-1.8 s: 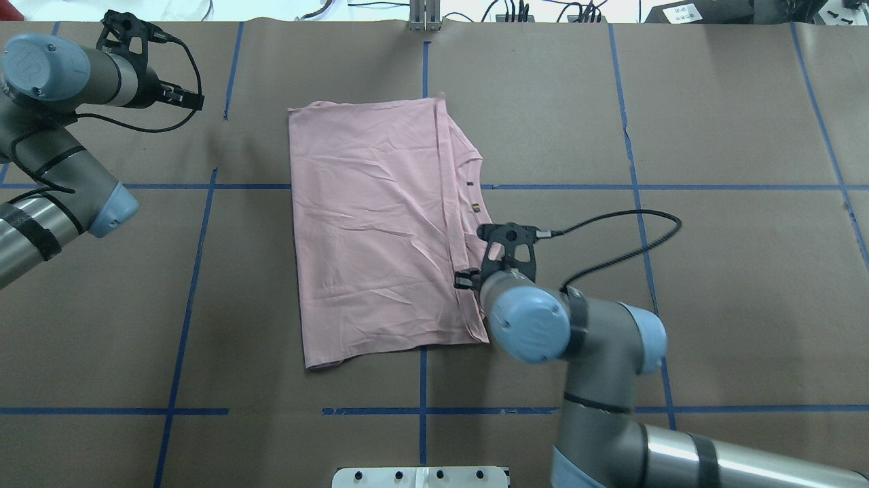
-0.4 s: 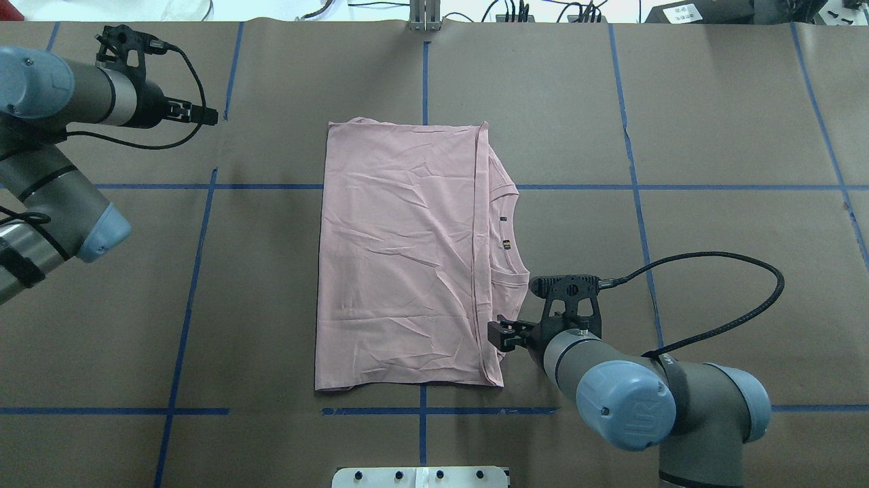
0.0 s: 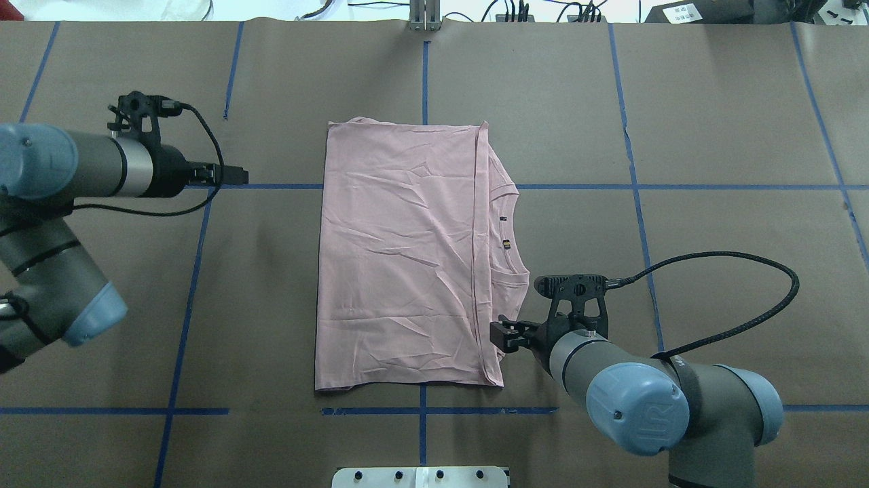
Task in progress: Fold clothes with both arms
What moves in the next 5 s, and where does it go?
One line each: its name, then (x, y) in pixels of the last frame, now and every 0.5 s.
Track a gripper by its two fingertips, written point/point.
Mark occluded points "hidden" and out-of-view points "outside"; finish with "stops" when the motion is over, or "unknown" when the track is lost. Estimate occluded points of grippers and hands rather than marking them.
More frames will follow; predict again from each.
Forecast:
robot's left gripper: (211, 198)/(253, 199) (253, 309)/(298, 298) (302, 354)/(333, 339) (308, 372)/(337, 358) (308, 377)/(338, 364) (312, 388)/(341, 376) (318, 388)/(344, 377) (316, 386)/(344, 372) (313, 388)/(340, 375) (325, 384)/(335, 379) (330, 380)/(331, 379)

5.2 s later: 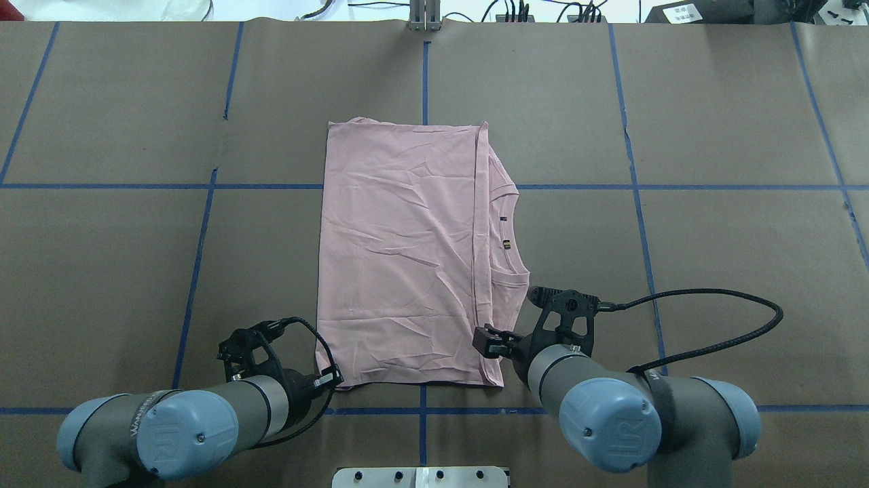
pink shirt: (413, 253) (413, 253) (413, 253) (413, 253) (413, 253) (413, 253) (413, 256) (415, 268) (418, 281) (420, 290) (424, 283)
robot's left gripper: (330, 379)/(331, 378) (332, 378)/(332, 377) (332, 377)/(333, 377) (332, 378)/(333, 377) (333, 378)/(333, 377) (333, 377)/(333, 377) (333, 378)/(334, 377) (333, 377)/(333, 377) (331, 375)/(332, 375) (307, 394)/(308, 394) (317, 361)/(317, 360)
robot's right gripper: (486, 330)/(538, 337) (464, 346)/(508, 358) (462, 357)/(503, 368) (461, 359)/(496, 368) (463, 359)/(495, 368) (464, 359)/(492, 367) (466, 354)/(483, 360) (474, 355)/(476, 355) (474, 349)/(477, 350) (503, 364)/(507, 365) (512, 350)/(516, 351)

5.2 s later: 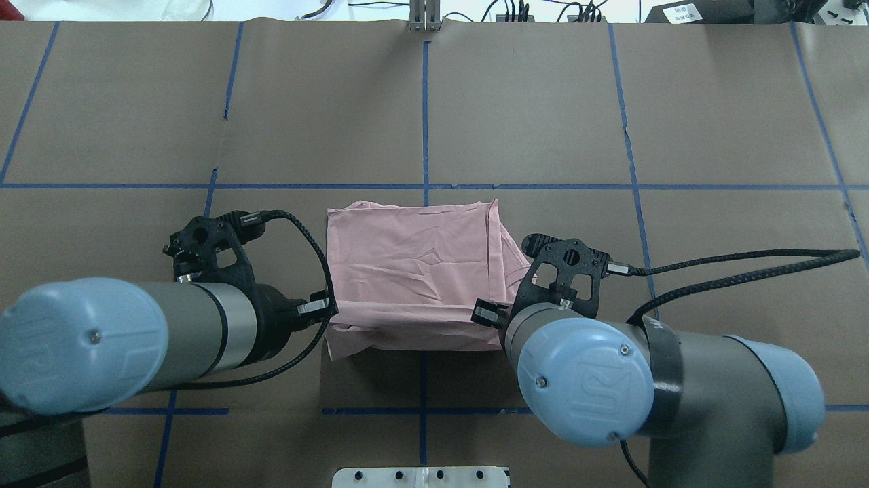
robot's left gripper: (319, 311)/(320, 310) (328, 242)/(329, 242) (329, 215)/(330, 215) (334, 214)/(334, 213) (324, 213)/(346, 210) (263, 204)/(315, 206) (104, 159)/(158, 179) outside outside outside outside
robot's right gripper: (513, 315)/(516, 316) (491, 246)/(494, 247) (475, 218)/(477, 219) (472, 215)/(475, 216) (462, 209)/(485, 212) (507, 193)/(559, 194) (670, 165)/(723, 154) (863, 171)/outside outside outside outside

